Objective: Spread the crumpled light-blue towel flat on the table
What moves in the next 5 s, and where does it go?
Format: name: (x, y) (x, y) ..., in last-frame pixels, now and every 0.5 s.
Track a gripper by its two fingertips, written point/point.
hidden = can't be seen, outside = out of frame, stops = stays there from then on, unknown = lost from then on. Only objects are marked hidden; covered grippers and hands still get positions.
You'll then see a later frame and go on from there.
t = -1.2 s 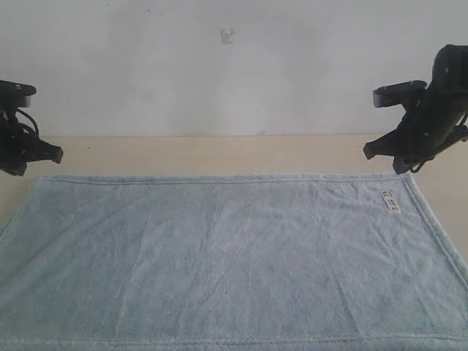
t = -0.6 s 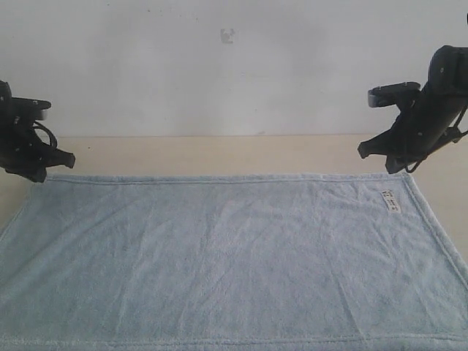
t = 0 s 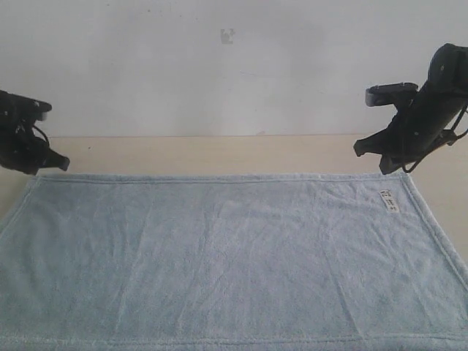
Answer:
robot's left gripper: (32, 168)/(35, 169) (25, 120)/(28, 120) outside outside stops
robot's right gripper: (384, 171)/(384, 171) (397, 139)/(398, 139) (446, 151)/(446, 151) outside outside outside outside outside outside stops

